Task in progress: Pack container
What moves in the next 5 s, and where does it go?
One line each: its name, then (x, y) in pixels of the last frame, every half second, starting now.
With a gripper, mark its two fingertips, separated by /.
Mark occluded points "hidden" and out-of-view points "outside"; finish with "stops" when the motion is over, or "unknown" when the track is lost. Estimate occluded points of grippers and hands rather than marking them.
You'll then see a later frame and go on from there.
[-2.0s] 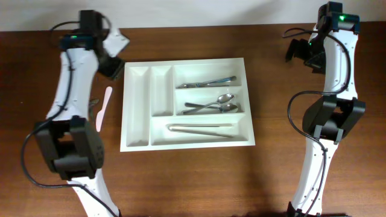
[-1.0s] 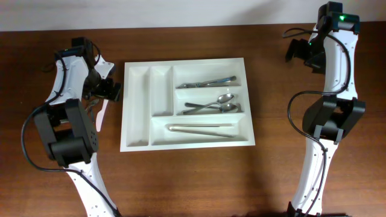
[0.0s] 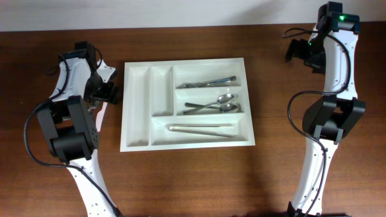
pale pink plastic knife: (104, 109) (102, 109) (102, 108) (106, 102) (108, 89) (120, 82) (148, 88) (159, 93) (162, 95) stops
robot's left gripper: (97, 100)/(115, 104) (105, 101)/(108, 101) (105, 101)/(108, 101) (109, 94)/(112, 94) (111, 78)/(113, 78) (116, 70)/(119, 70) (151, 74)/(155, 74) (154, 84)/(163, 83) (134, 82)/(143, 80) (80, 88)/(90, 85) (91, 104)/(100, 104)

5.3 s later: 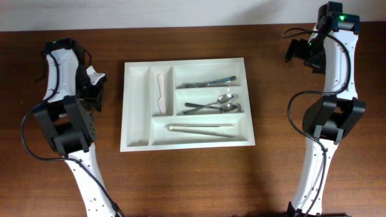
small metal teaspoon: hidden (87, 114) (87, 114) (87, 114) hidden hidden (123, 69) (133, 81) (141, 90) stops
robot's left gripper: (92, 111)/(100, 111) (86, 109)/(96, 109) (87, 107)/(96, 108) (92, 113)/(97, 114) (95, 113)/(95, 113) (96, 110)/(96, 110) (111, 73)/(111, 73) (137, 76)/(139, 76) (114, 77)/(131, 75) (65, 76)/(79, 71) (74, 78)/(86, 75)

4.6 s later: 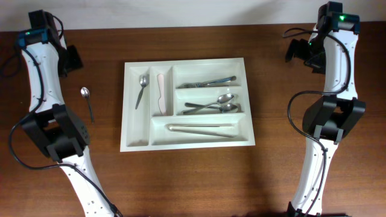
slender metal teaspoon: (88, 103) (88, 103) (88, 103) (87, 104) (87, 105) (85, 98) (91, 92) (115, 88) (131, 87) (136, 89) (136, 89)
robot's left gripper: (66, 71)/(79, 66) (76, 83)/(89, 80) (81, 94)/(91, 91) (84, 95)/(88, 94) (84, 96)/(89, 94) (80, 94)/(86, 92) (90, 75)/(96, 73) (130, 71)/(136, 70) (128, 71)/(135, 71) (120, 67)/(139, 66) (59, 76)/(87, 67)

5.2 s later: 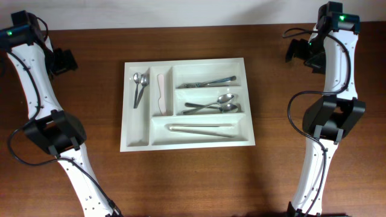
robot's left gripper: (48, 81)/(75, 70) (51, 80)/(77, 68) (51, 80)/(77, 68) (46, 69)/(75, 57) outside/(29, 8) (21, 77)/(61, 63) (51, 116)/(92, 108) (72, 129)/(110, 123) (81, 140)/(115, 134) stops

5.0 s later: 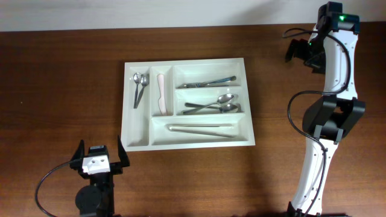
robot's right gripper: (286, 60)/(311, 70) (286, 60)/(311, 70) (286, 60)/(311, 70) (286, 36)/(312, 45) (311, 7)/(346, 14) (304, 62)/(342, 65) (286, 107)/(322, 106) (279, 123)/(313, 121) (275, 131)/(307, 129) (273, 133)/(305, 131) (273, 133)/(305, 131)

